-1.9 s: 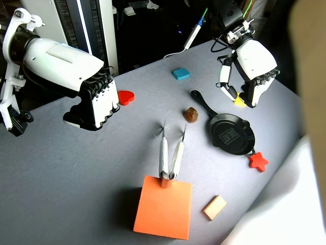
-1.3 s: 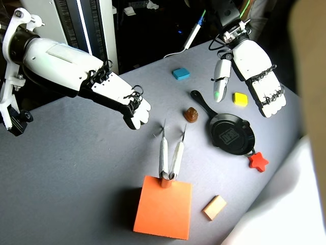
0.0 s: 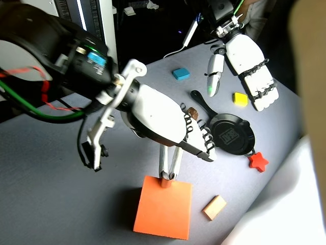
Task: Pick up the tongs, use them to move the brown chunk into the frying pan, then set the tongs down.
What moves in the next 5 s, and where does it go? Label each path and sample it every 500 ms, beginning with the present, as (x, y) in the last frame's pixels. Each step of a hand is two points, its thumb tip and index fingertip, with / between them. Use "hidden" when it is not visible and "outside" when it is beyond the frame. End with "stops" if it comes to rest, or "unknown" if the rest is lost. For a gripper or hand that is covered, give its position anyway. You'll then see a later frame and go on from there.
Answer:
metal tongs: (172, 153) (172, 153) (172, 153) (172, 153) (170, 153) (168, 153) (167, 143) (167, 131) (170, 112) (178, 107) (178, 108)
left robot hand: (155, 134)/(211, 145) (152, 151)/(210, 161) (153, 154)/(208, 164) (151, 161)/(204, 168) (154, 159)/(192, 166) (158, 158)/(181, 163) (159, 147)/(179, 154) (160, 134)/(180, 144) (163, 115)/(184, 129) (172, 108)/(187, 123) (171, 109)/(186, 124)
right robot hand: (211, 95)/(259, 110) (212, 96)/(258, 109) (214, 95)/(261, 108) (214, 95)/(261, 108) (217, 95)/(264, 107) (219, 95)/(266, 105) (220, 94)/(268, 104) (221, 93)/(269, 103) (226, 94)/(272, 101) (230, 94)/(275, 100) (231, 94)/(276, 100)

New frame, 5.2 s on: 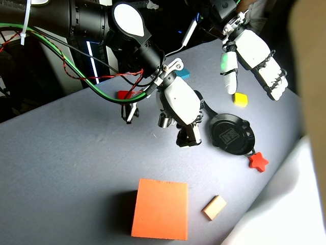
metal tongs: (178, 109) (178, 111) (178, 114) (177, 118) (177, 120) (181, 118) (182, 119) (189, 114) (184, 116) (179, 117) (174, 118)
brown chunk: hidden hidden hidden hidden (193, 115) hidden hidden (205, 121) (204, 120) stops
left robot hand: (171, 109)/(185, 125) (171, 112)/(186, 127) (171, 114)/(187, 129) (169, 116)/(185, 132) (169, 118)/(184, 133) (173, 117)/(184, 132) (173, 117)/(181, 132) (176, 112)/(178, 129) (173, 113)/(178, 130) (170, 114)/(177, 131) (167, 115)/(176, 133)

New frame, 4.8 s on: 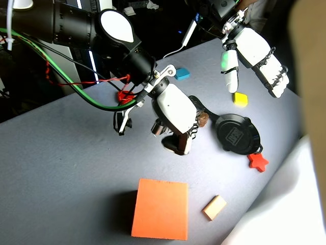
metal tongs: (176, 117) (171, 119) (180, 111) (188, 114) (187, 117) (181, 121) (182, 118) (179, 120) (182, 116) (185, 119) (184, 120)
left robot hand: (169, 115)/(177, 132) (165, 116)/(174, 134) (174, 109)/(187, 129) (181, 111)/(195, 130) (179, 114)/(194, 132) (174, 117)/(188, 136) (175, 114)/(191, 134) (172, 115)/(190, 136) (176, 113)/(194, 134) (179, 115)/(196, 137) (178, 115)/(193, 135)
right robot hand: (233, 92)/(278, 97) (233, 92)/(278, 96) (233, 91)/(278, 96) (232, 91)/(277, 96) (232, 92)/(277, 96) (230, 92)/(275, 98) (229, 92)/(275, 98) (228, 92)/(273, 98) (226, 92)/(271, 97) (227, 91)/(271, 96) (229, 90)/(273, 94)

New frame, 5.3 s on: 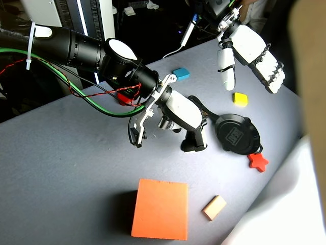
metal tongs: (183, 119) (177, 118) (170, 117) (186, 120) (208, 125) (222, 127) (223, 126) (224, 126) (216, 127) (193, 130) (171, 134)
brown chunk: (201, 117) (197, 118) (192, 119) hidden hidden hidden hidden hidden (228, 134) stops
left robot hand: (178, 114)/(191, 134) (173, 112)/(181, 130) (168, 111)/(170, 127) (184, 114)/(186, 130) (206, 119)/(209, 133) (219, 121)/(224, 137) (220, 120)/(229, 139) (221, 119)/(233, 141) (212, 120)/(226, 143) (188, 124)/(203, 147) (165, 128)/(179, 151)
right robot hand: (230, 90)/(274, 92) (232, 90)/(276, 92) (233, 89)/(278, 91) (238, 89)/(282, 91) (242, 90)/(286, 90) (245, 90)/(288, 89) (245, 90)/(288, 89) (245, 89)/(288, 89) (244, 89)/(288, 89) (243, 89)/(287, 90) (241, 89)/(286, 90)

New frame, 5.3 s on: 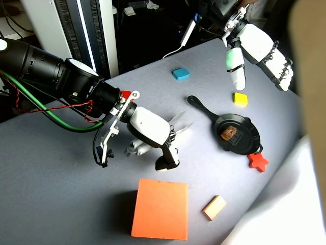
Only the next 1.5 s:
left robot hand: (151, 131)/(165, 153) (145, 129)/(171, 149) (140, 126)/(177, 145) (128, 122)/(144, 138)
right robot hand: (240, 89)/(285, 90) (238, 89)/(282, 90) (235, 88)/(279, 89) (232, 87)/(255, 93)

